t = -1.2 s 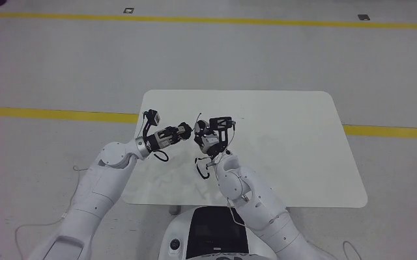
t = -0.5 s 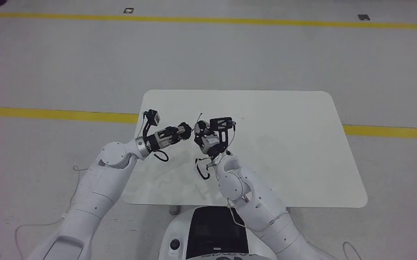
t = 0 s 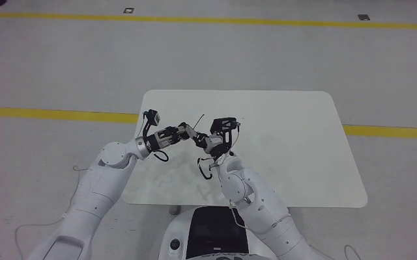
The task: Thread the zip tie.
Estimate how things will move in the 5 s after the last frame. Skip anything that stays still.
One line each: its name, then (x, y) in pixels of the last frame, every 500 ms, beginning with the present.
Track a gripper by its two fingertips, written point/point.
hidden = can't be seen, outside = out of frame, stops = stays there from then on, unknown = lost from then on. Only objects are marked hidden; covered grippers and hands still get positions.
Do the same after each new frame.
black zip tie: (196, 124) (192, 123) (191, 122) (190, 121) (186, 116) (185, 115) (184, 115) (184, 115) (184, 115) (184, 115) (184, 119)
black holder with eyelet: (185, 131) (181, 131) (181, 131) (181, 131) (178, 127) stops
robot's left gripper: (190, 127)/(190, 127) (186, 128)/(186, 128) (186, 128)/(186, 128) (185, 127)/(185, 127) (183, 123)/(182, 122) stops
robot's right gripper: (185, 128)/(214, 124) (192, 131)/(225, 119) (189, 137)/(224, 119) (186, 139)/(220, 118) (178, 144)/(210, 121) (179, 138)/(198, 124) (179, 136)/(192, 125) (178, 134)/(190, 125) (179, 130)/(188, 124) (183, 126)/(185, 125) (188, 125)/(189, 125)

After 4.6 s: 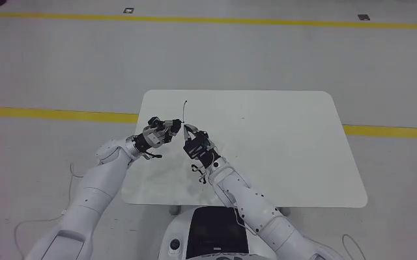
black zip tie: (184, 115) (184, 120) (186, 122) (190, 122) (192, 122) (194, 122) (196, 122) (197, 122) (196, 124) (194, 130) (190, 129)
robot's right gripper: (184, 126)/(184, 125) (190, 125)/(190, 124) (195, 124)/(195, 124) (198, 123)/(198, 123) (201, 123)/(202, 123) (204, 123)/(204, 123) (205, 123)/(205, 123) (206, 122)/(206, 122) (209, 122)/(209, 122) (214, 123)/(214, 122) (203, 130)/(227, 119)

